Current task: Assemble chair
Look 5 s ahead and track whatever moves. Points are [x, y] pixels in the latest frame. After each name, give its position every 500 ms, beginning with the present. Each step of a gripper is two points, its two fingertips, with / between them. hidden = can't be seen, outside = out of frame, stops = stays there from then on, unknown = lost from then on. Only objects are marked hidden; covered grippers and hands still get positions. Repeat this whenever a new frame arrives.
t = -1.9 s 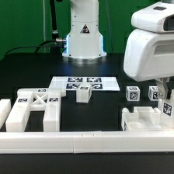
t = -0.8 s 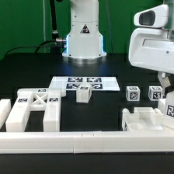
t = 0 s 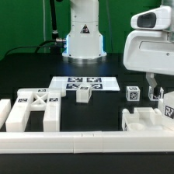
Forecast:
gripper: [160, 96]/outside [156, 101]/outside [161, 103]/outside [168, 101]/outside [167, 101]/outside [168, 99]/outside [166, 98]/outside [159, 98]/outside [158, 102]/outside [160, 106]/outside [167, 104]/outside

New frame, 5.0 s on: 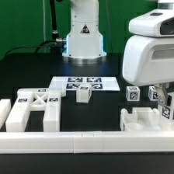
white chair leg: [170, 113] [172, 113] [172, 113] [172, 113] [172, 113] [172, 113] [172, 113] [170, 113] [171, 113] [166, 113] [161, 112]
white chair seat: [148, 123] [150, 123] [150, 123] [150, 123] [150, 123] [150, 123] [150, 123] [147, 123] [148, 123] [145, 122] [142, 122]
gripper: [167, 104]/outside [167, 104]/outside [166, 102]/outside [165, 101]/outside [157, 102]/outside [159, 105]/outside [162, 107]/outside [168, 105]/outside [166, 105]/outside [161, 103]/outside [154, 101]/[170, 104]

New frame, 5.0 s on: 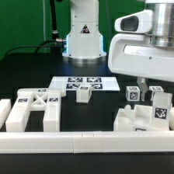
gripper: [154, 101]/[170, 104] [131, 60]/[166, 61] [131, 63]/[166, 64] [91, 62]/[121, 61] [85, 64]/[114, 64] [65, 82]/[92, 84] [69, 82]/[96, 83] [70, 86]/[96, 86] [72, 84]/[98, 84] [72, 88]/[97, 89] [71, 93]/[96, 93]

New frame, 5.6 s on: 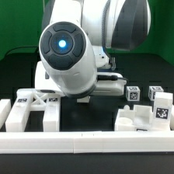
white chair leg: [84, 93] [88, 86] [94, 77] [94, 78] [96, 83] [100, 86] [112, 88] [122, 93] [130, 99] [129, 100] [128, 103]
gripper: [75, 94]/[91, 94] [83, 85]/[94, 85] [88, 78]/[100, 79] [90, 73]/[103, 73] [89, 80]/[102, 80] [89, 81]/[103, 81] [101, 77]/[117, 78] [112, 81]/[128, 81] [121, 88]/[137, 88] [120, 89]/[136, 89] [119, 92]/[134, 92]

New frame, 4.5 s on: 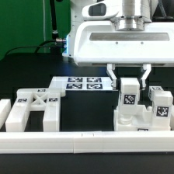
white chair leg: [162, 110] [162, 110] [162, 109] [161, 108] [161, 108] [161, 108] [161, 108] [161, 108] [162, 108] [163, 108] [165, 107]
white chair leg: [129, 100] [128, 103] [127, 105] [125, 104] [125, 104] [125, 104] [125, 104] [125, 104] [125, 104] [126, 104] [130, 105]
gripper: [120, 89]/[136, 89] [119, 92]/[134, 92] [119, 95]/[134, 96] [112, 95]/[141, 96] [103, 85]/[139, 86] [102, 83]/[138, 84] [106, 87]/[142, 86] [104, 91]/[139, 91] [116, 91]/[131, 91] [117, 91]/[132, 92] [126, 91]/[139, 94]

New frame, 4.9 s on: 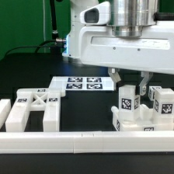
white chair leg: [165, 107] [167, 107] [167, 107] [167, 107] [167, 107] [167, 107] [168, 107] stops
white chair seat: [142, 120] [144, 120] [144, 120] [144, 120] [144, 120] [144, 120] [145, 120] [146, 120] stops
white chair leg: [129, 105] [133, 105] stops
gripper: [123, 91]/[138, 94] [129, 91]/[139, 95] [121, 90]/[150, 96] [117, 93]/[152, 94] [117, 94]/[151, 93] [120, 96]/[146, 94] [126, 95]/[141, 94] [127, 94]/[141, 96] [127, 94]/[142, 97] [120, 93]/[151, 98] [116, 95]/[152, 96]

